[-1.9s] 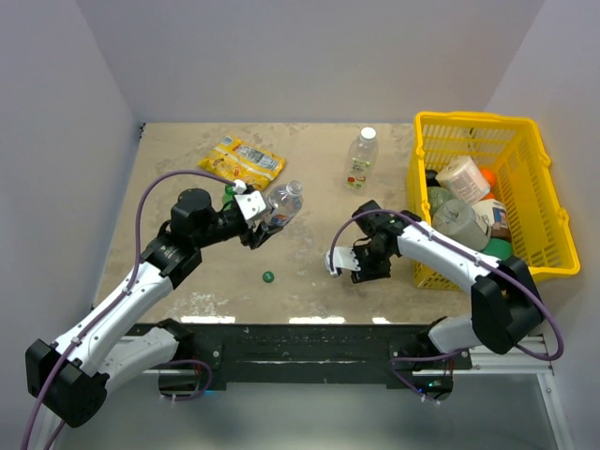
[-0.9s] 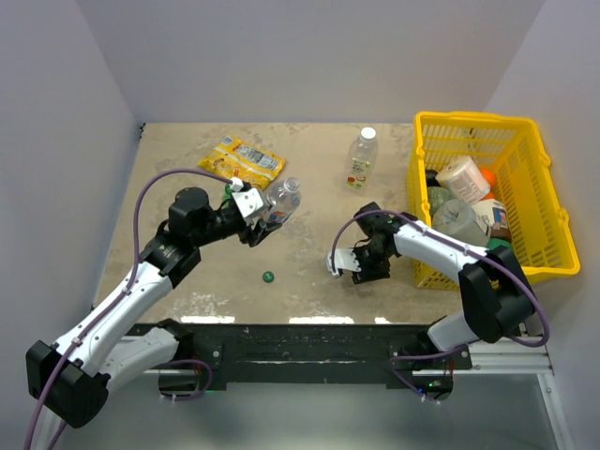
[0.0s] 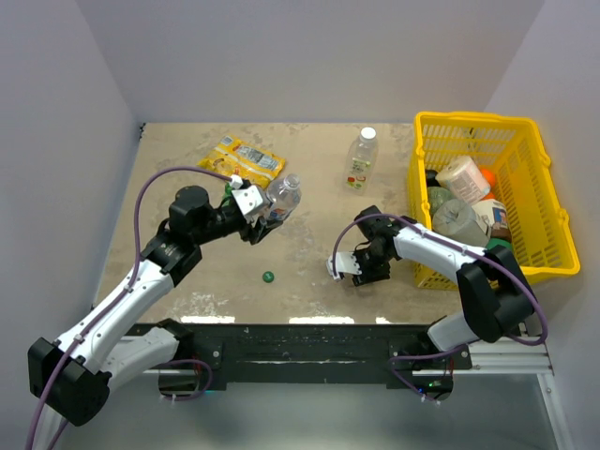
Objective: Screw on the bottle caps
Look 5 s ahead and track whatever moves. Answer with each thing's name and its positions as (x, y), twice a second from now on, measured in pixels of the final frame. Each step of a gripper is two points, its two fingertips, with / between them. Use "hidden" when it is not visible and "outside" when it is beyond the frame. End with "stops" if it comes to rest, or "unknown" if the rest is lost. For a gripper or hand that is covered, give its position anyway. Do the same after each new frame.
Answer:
clear plastic water bottle: (277, 202) (277, 203) (277, 205) (279, 209) (283, 206) (278, 206) (277, 205) (275, 205) (275, 202) (274, 195) (271, 187)
white bottle cap: hidden hidden hidden (329, 198) (317, 196) (304, 199) (305, 196) (302, 196) (300, 192) (299, 186) (297, 180)
robot's left gripper: (270, 199)/(282, 220) (271, 199)/(282, 221) (271, 200)/(282, 221) (272, 200)/(277, 224) (273, 198)/(277, 223) (271, 199)/(275, 224) (269, 197)/(274, 221) (268, 196)/(274, 220) (274, 196)/(281, 219) (263, 183)/(271, 207) (262, 177)/(272, 199)
robot's right gripper: (370, 281)/(365, 268) (371, 281)/(366, 270) (361, 262)/(358, 253) (330, 203)/(331, 191) (317, 203)/(318, 191) (303, 206)/(304, 193) (305, 201)/(306, 189) (303, 203)/(304, 191) (299, 196)/(301, 184) (298, 192)/(300, 181) (296, 186)/(301, 176)

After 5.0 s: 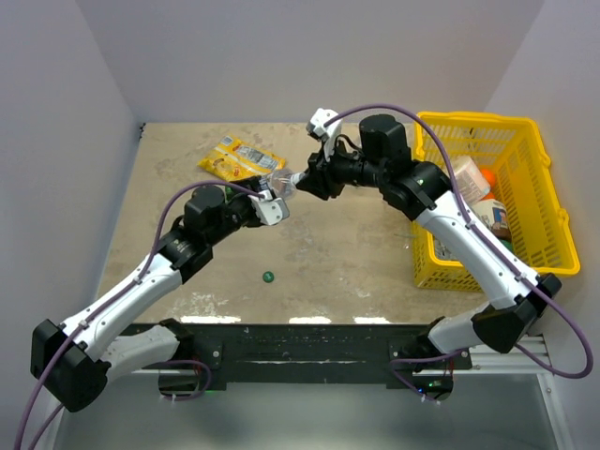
clear plastic water bottle: (271, 187) (265, 175) (262, 169) (273, 181) (274, 184) (277, 188) (277, 188) (276, 186) (277, 185) (277, 187) (278, 197)
white bottle cap: (297, 179) (294, 166) (293, 161) (335, 236) (360, 300) (364, 310) hidden hidden hidden hidden (325, 290)
robot's left gripper: (262, 177)/(272, 199) (252, 167)/(265, 186) (246, 163)/(260, 180) (265, 178)/(279, 198) (258, 180)/(275, 199) (267, 184)/(282, 204) (267, 185)/(282, 205) (264, 183)/(280, 203) (266, 182)/(281, 201) (267, 183)/(282, 203) (269, 195)/(283, 214)
robot's right gripper: (296, 185)/(301, 176) (294, 170)/(300, 165) (290, 160)/(297, 157) (304, 137)/(324, 121) (347, 225)/(357, 204) (376, 289)/(370, 267) (371, 313)/(361, 298) (370, 327)/(359, 314) (366, 321)/(357, 309) (352, 304)/(352, 304) (327, 290)/(327, 290)

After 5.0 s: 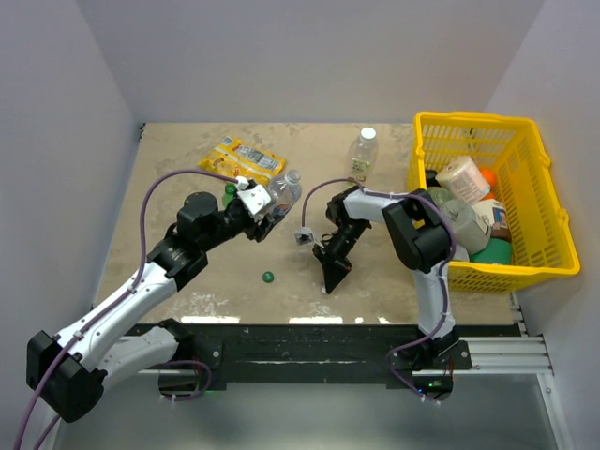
clear plastic water bottle: (278, 197) (277, 194) (277, 194) (276, 192) (275, 189) (273, 188) (270, 191) (271, 208) (281, 233) (288, 250) (288, 249)
white bottle cap: (325, 290) (325, 292) (323, 295) hidden hidden hidden hidden hidden (320, 246) (317, 247) (316, 249)
robot's left gripper: (269, 195)/(283, 214) (266, 192)/(280, 211) (266, 192)/(281, 211) (265, 191)/(280, 210) (263, 188)/(278, 207) (262, 187)/(277, 206) (261, 187)/(276, 206) (257, 207)/(267, 230) (268, 233)/(270, 256) (273, 244)/(272, 267) (272, 241)/(272, 264)
robot's right gripper: (327, 291)/(327, 290) (330, 286)/(330, 284) (330, 274)/(329, 268) (332, 307)/(325, 284) (325, 302)/(319, 279) (327, 304)/(321, 285) (324, 300)/(321, 294) (328, 284)/(326, 276) (320, 256)/(321, 248) stops

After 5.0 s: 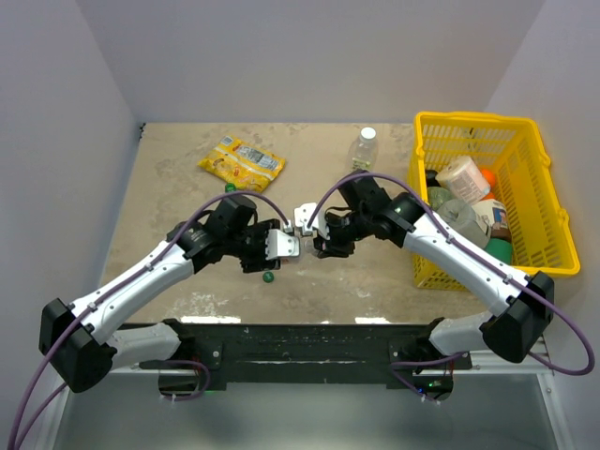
clear plastic water bottle: (288, 249) (289, 250) (284, 253) (279, 264) (282, 247) (279, 241) (277, 235) (273, 227) (265, 213) (259, 204) (258, 201)
white bottle cap: (316, 249) (314, 248) (356, 273) (412, 292) (412, 292) hidden hidden hidden hidden (332, 275) hidden
robot's left gripper: (272, 241)/(272, 264) (272, 240)/(272, 263) (271, 241)/(270, 264) (261, 255)/(261, 278) (262, 243)/(267, 265) (260, 231)/(267, 253) (262, 227)/(270, 247) (262, 226)/(270, 247) (257, 216)/(266, 237) (245, 206)/(258, 224) (242, 204)/(255, 221)
robot's right gripper: (318, 255)/(317, 246) (318, 253)/(317, 245) (311, 247)/(311, 240) (333, 253)/(335, 241) (393, 294)/(383, 274) (414, 300)/(397, 287) (414, 293)/(403, 284) (358, 275)/(352, 268) (335, 286)/(328, 270) (330, 281)/(326, 263) (333, 286)/(329, 269)

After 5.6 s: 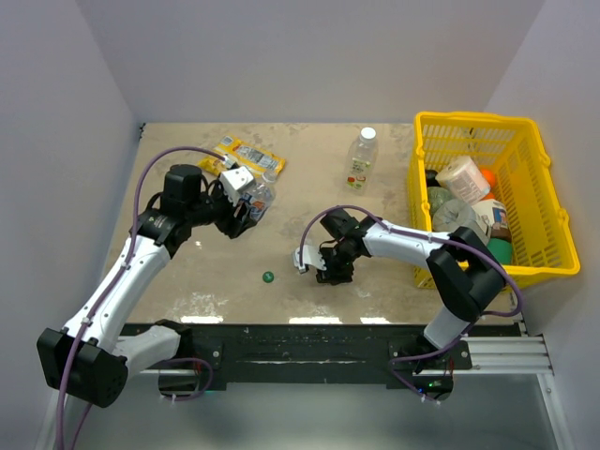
clear plastic water bottle: (257, 199) (257, 198) (257, 198) (262, 203) (273, 216) (272, 215) (270, 216) (267, 216) (268, 214) (266, 213) (264, 211)
white bottle cap: hidden hidden hidden hidden (303, 198) (301, 201) (295, 204) (292, 205) (292, 202) (290, 202) (287, 201)
robot's left gripper: (243, 204)/(256, 221) (244, 202)/(257, 219) (245, 202)/(258, 219) (246, 208)/(257, 226) (258, 215)/(263, 237) (258, 212)/(263, 234) (260, 212)/(265, 235) (258, 210)/(263, 234) (259, 207)/(265, 230) (257, 207)/(264, 230) (252, 203)/(261, 226)
robot's right gripper: (332, 284)/(328, 271) (331, 281)/(327, 269) (332, 279)/(329, 270) (324, 246)/(323, 235) (302, 203)/(304, 191) (300, 208)/(301, 196) (295, 209)/(297, 198) (292, 211)/(293, 200) (291, 210)/(293, 199) (288, 211)/(290, 200) (286, 209)/(288, 198)

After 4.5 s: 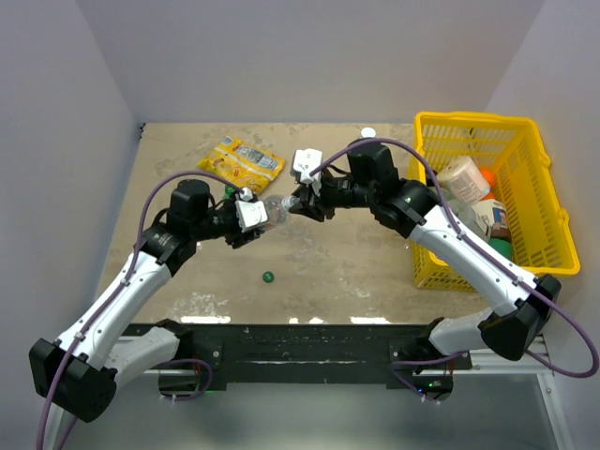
clear plastic water bottle: (266, 213) (264, 211) (263, 200) (257, 188) (250, 182) (260, 188) (279, 202) (291, 218) (295, 221) (295, 217) (294, 216)
white bottle cap: (291, 202) (287, 201) (286, 193) (284, 186) (286, 186) (294, 190) (307, 199) (315, 209) stops
robot's left gripper: (258, 206)/(265, 229) (252, 204)/(261, 226) (253, 193)/(263, 215) (242, 178)/(252, 198) (242, 171)/(249, 190) (249, 169)/(257, 189) (259, 194)/(268, 215) (282, 213)/(286, 237) (286, 216)/(288, 239) (285, 211)/(287, 235) (284, 208)/(286, 232)
robot's right gripper: (289, 210)/(291, 199) (286, 210)/(288, 199) (284, 201)/(288, 191) (280, 191)/(285, 184) (285, 190)/(289, 187) (284, 191)/(289, 188) (292, 177)/(301, 169) (336, 196)/(337, 158) (336, 229)/(329, 200) (327, 220)/(320, 194) (324, 223)/(316, 202)

